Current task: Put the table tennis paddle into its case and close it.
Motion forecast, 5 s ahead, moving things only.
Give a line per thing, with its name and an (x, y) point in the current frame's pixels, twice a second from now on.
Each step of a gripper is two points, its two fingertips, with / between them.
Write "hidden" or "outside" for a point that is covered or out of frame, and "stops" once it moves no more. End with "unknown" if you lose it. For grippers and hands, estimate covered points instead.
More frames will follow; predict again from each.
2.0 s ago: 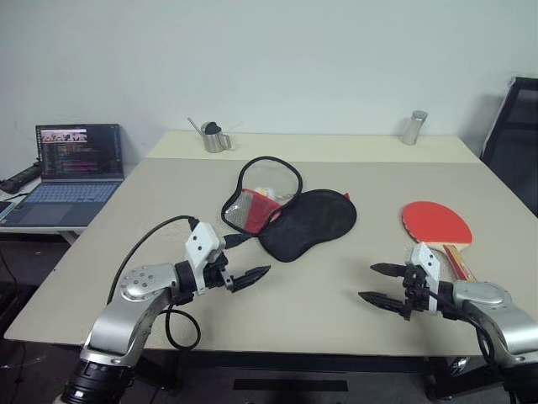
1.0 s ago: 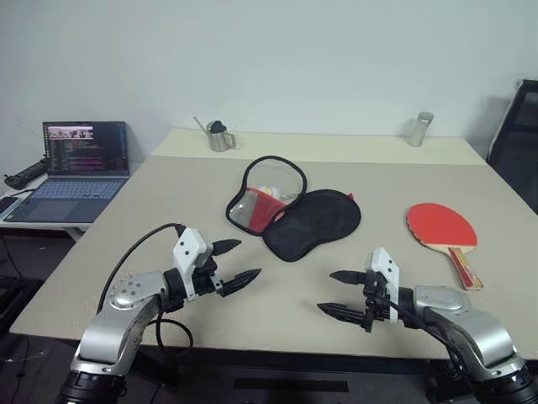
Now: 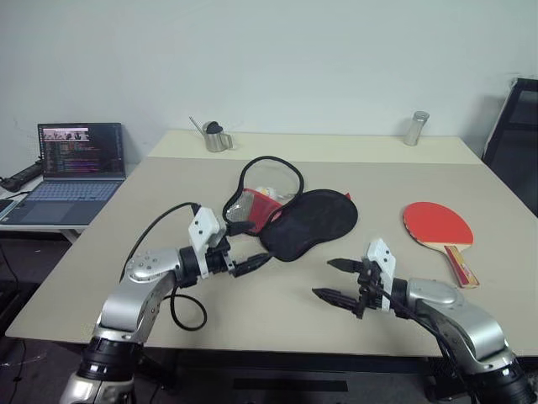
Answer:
red and black paddle case: (287, 211) (287, 211) (286, 211) (283, 209) (281, 207) (295, 214) (306, 221) stops
left gripper: (256, 224)/(274, 254) (241, 203)/(257, 232) (232, 197)/(247, 223) (229, 198)/(244, 225) (227, 199)/(241, 226) (235, 204)/(250, 232) (243, 210)/(258, 239) (247, 211)/(262, 240) (251, 211)/(267, 240) (268, 199)/(282, 231) (277, 205)/(289, 238)
right gripper: (326, 262)/(312, 290) (327, 250)/(307, 262) (320, 246)/(299, 250) (305, 242)/(290, 245) (290, 237)/(281, 241) (321, 242)/(317, 244) (347, 246)/(343, 248) (353, 240)/(349, 243) (374, 226)/(356, 234) (432, 227)/(407, 237) (454, 247)/(432, 252)

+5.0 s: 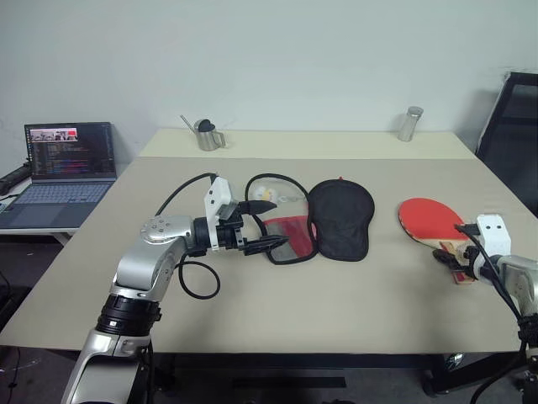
red table tennis paddle: (435, 231) (434, 231) (433, 205) (370, 189) (342, 190) (341, 199) (340, 209) stops
left gripper: (277, 205)/(289, 238) (275, 206)/(287, 238) (263, 207)/(278, 238) (256, 206)/(272, 237) (257, 205)/(273, 237) (258, 206)/(273, 237) (258, 206)/(273, 237) (256, 207)/(273, 239) (253, 209)/(272, 239) (228, 210)/(248, 231) (246, 215)/(266, 233)
right gripper: (454, 247)/(432, 252) (448, 247)/(430, 250) (446, 224)/(431, 228) (383, 211)/(370, 214) (353, 212)/(342, 214) (350, 219)/(339, 222) (347, 226)/(335, 229) (347, 212)/(328, 220) (349, 194)/(322, 208) (367, 181)/(347, 205) (361, 183)/(343, 211)

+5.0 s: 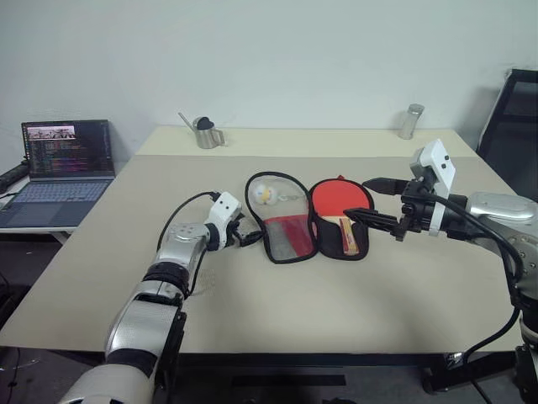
red table tennis paddle: (341, 211) (349, 212) (347, 212) (346, 212) (341, 211) (335, 210) (329, 211) (322, 211) (324, 211) (328, 213) (308, 226)
red and black paddle case: (310, 218) (340, 210) (346, 216) (345, 216) (341, 216) (335, 215) (329, 215) (322, 215) (324, 215) (328, 216) (308, 228)
white duck keychain: (266, 194) (273, 194) (272, 194) (271, 194) (267, 195) (262, 196) (256, 198) stops
left gripper: (246, 215)/(266, 233) (300, 175)/(319, 197) (330, 181)/(348, 205) (285, 177)/(300, 202) (275, 180)/(288, 206) (276, 179)/(290, 205) (275, 184)/(288, 210) (270, 185)/(283, 211) (271, 183)/(284, 210) (271, 183)/(286, 209) (244, 226)/(251, 255)
right gripper: (361, 183)/(343, 211) (377, 181)/(356, 210) (414, 188)/(388, 209) (393, 212)/(366, 220) (381, 217)/(356, 221) (370, 222)/(346, 226) (361, 222)/(338, 225) (349, 224)/(328, 226) (347, 223)/(333, 223) (344, 225)/(337, 226) (321, 238)/(315, 240)

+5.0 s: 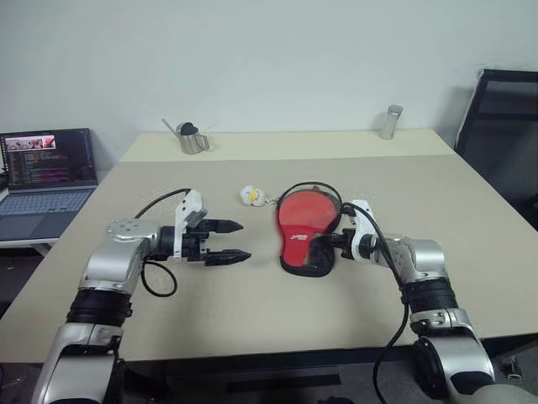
red table tennis paddle: (308, 226) (291, 252) (293, 273) (295, 278) stops
red and black paddle case: (308, 228) (290, 255) (294, 279) (297, 284) stops
white duck keychain: (253, 196) (266, 201) (266, 210) stops
left gripper: (244, 226)/(251, 255) (241, 248)/(244, 280) (244, 257)/(245, 290) (245, 260)/(246, 294) (245, 259)/(245, 294) (244, 257)/(246, 292) (248, 245)/(254, 273) (254, 228)/(266, 246) (261, 210)/(278, 218) (266, 213)/(284, 220) (261, 212)/(276, 217)
right gripper: (321, 238)/(315, 240) (308, 263)/(302, 265) (314, 286)/(308, 288) (319, 292)/(313, 294) (319, 293)/(313, 295) (329, 271)/(309, 283) (325, 253)/(300, 268) (311, 249)/(287, 265) (298, 245)/(274, 263) (298, 247)/(273, 264) (308, 241)/(282, 256)

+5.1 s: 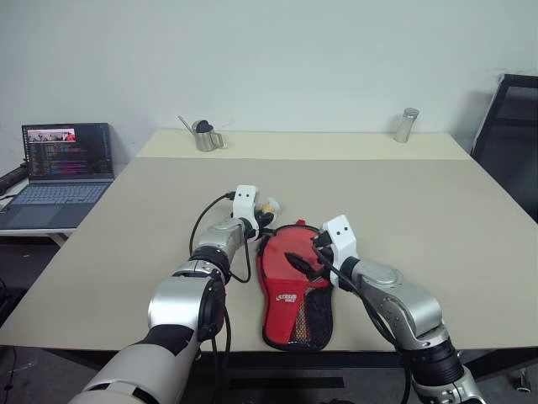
red table tennis paddle: (296, 278) (296, 278) (296, 278) (296, 278) (296, 278) (298, 278) (299, 278) (302, 278) (307, 280) stops
red and black paddle case: (297, 285) (297, 285) (297, 285) (297, 285) (297, 285) (298, 285) (299, 285) (302, 286) stops
white duck keychain: (268, 210) (271, 209) (265, 208) (273, 211) (282, 204) (293, 204) (302, 201) (317, 204) (331, 212) (335, 216) (330, 215)
left gripper: (260, 211)/(274, 216) (263, 212)/(277, 214) (263, 213)/(271, 215) (271, 215)/(277, 220) (278, 206)/(283, 212) (287, 206)/(292, 211) (297, 202)/(301, 207) (312, 204)/(316, 209) (325, 209)/(329, 216) (323, 202)/(324, 219) (300, 188)/(303, 215)
right gripper: (310, 239)/(284, 253) (293, 235)/(269, 254) (293, 246)/(273, 266) (291, 249)/(271, 272) (290, 252)/(270, 274) (289, 256)/(269, 280) (289, 261)/(269, 287) (289, 263)/(268, 290) (288, 265)/(267, 291) stops

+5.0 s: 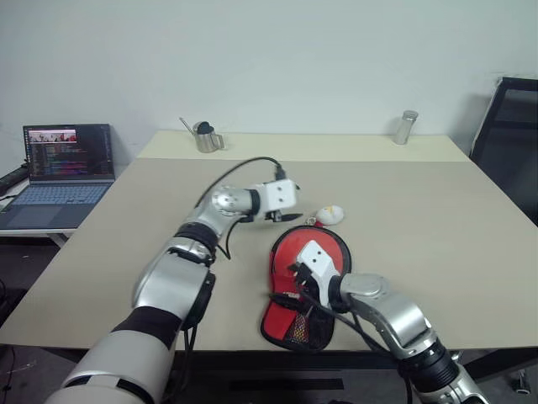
red table tennis paddle: (307, 279) (306, 279) (306, 279) (301, 280) (294, 281) (281, 287) (282, 288) (290, 288) stops
red and black paddle case: (306, 286) (305, 286) (305, 286) (301, 287) (294, 288) (280, 294) (282, 296) (290, 295) stops
white duck keychain: (330, 215) (328, 215) (328, 215) (324, 215) (318, 215) (299, 218) (299, 219) (310, 219) stops
left gripper: (300, 188)/(303, 215) (244, 199)/(253, 222) (230, 210)/(242, 231) (229, 211)/(241, 233) (233, 213)/(245, 236) (235, 216)/(247, 240) (239, 219)/(250, 243) (244, 221)/(255, 244) stops
right gripper: (288, 267)/(268, 295) (330, 221)/(310, 240) (328, 228)/(310, 241) (323, 230)/(309, 240) (319, 230)/(310, 234) (297, 233)/(290, 236) (299, 229)/(290, 235) (312, 221)/(298, 233) (329, 247)/(317, 253) stops

